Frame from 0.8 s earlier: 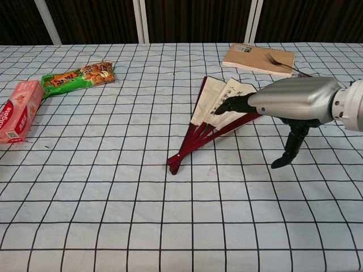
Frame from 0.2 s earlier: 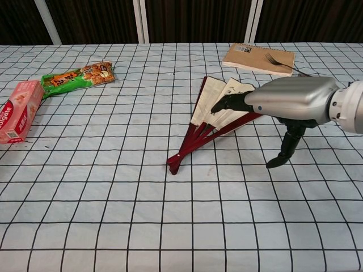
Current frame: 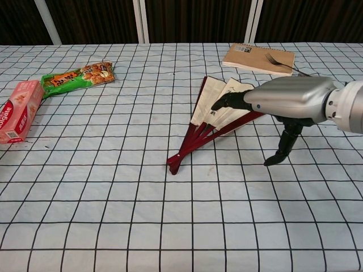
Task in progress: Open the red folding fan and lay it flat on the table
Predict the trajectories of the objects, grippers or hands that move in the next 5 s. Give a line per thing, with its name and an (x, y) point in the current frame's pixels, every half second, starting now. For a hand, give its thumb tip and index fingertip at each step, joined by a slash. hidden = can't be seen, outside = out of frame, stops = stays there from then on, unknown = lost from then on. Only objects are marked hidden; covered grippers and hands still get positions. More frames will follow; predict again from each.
red folding fan: (216, 113) (216, 113) (216, 113) (216, 113) (216, 114) (217, 119) (216, 102) (203, 68) (184, 49) (176, 26) (148, 20)
right robot hand: (265, 164)/(212, 109) (248, 147)/(205, 97) (229, 142)/(212, 126) (226, 142)/(214, 127) (226, 145)/(217, 134) (220, 140)/(218, 134) (216, 113)/(214, 110) (199, 58)/(199, 54) (183, 11)/(182, 9) outside outside
left robot hand: outside outside outside outside outside outside outside outside outside (51, 65)/(57, 24) (92, 63)/(92, 25)

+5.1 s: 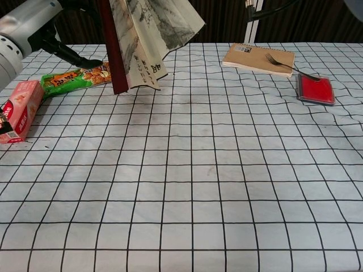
red folding fan: (142, 20) (141, 18) (141, 15) (138, 12) (152, 11) (191, 16) (209, 29) (224, 41) (206, 73) (196, 93) (198, 107)
right robot hand: outside outside outside outside outside outside outside (311, 10)/(309, 3) (322, 57)/(323, 40) (336, 92)/(333, 65) (346, 103)/(338, 72)
left robot hand: (102, 63)/(101, 26) (109, 72)/(107, 35) (121, 73)/(115, 46) (115, 56)/(107, 41) (89, 33)/(82, 19) (81, 13)/(71, 3) (85, 17)/(75, 5) (92, 32)/(86, 16) (88, 58)/(92, 40) (84, 82)/(92, 63) (80, 108)/(87, 69)

